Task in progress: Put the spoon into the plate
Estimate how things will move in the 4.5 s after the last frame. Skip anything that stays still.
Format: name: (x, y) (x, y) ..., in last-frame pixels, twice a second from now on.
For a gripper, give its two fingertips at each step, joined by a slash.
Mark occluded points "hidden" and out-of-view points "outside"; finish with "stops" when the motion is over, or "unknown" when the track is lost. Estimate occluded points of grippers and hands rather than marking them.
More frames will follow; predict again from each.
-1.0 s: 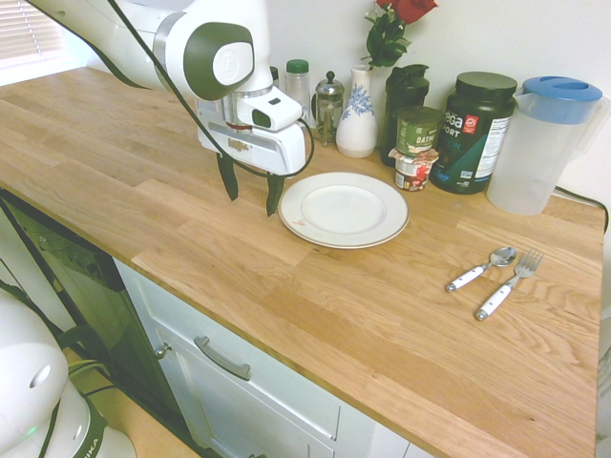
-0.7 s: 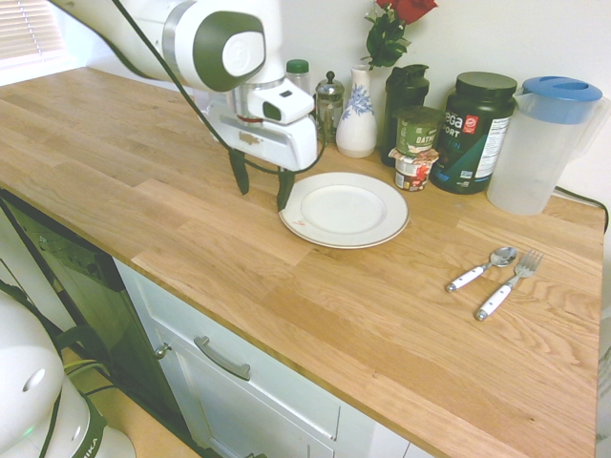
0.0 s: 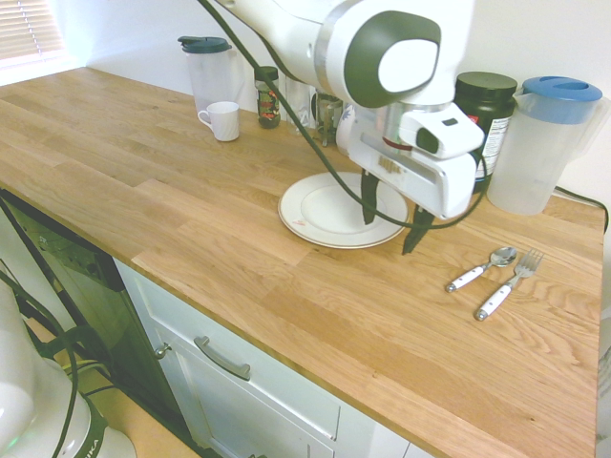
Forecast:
spoon with white handle: (482, 269) (482, 269) (482, 269) (480, 267) (479, 264) (475, 248) (370, 172) (330, 194) (331, 201) (331, 205)
robot gripper: (368, 224)/(404, 255) (412, 249)/(447, 283) (427, 260)/(456, 287) (436, 265)/(457, 284) (444, 270)/(458, 282) (449, 260)/(456, 267) (352, 183)/(359, 187) (313, 206)/(320, 210) (313, 212)/(320, 216) (313, 215)/(321, 219)

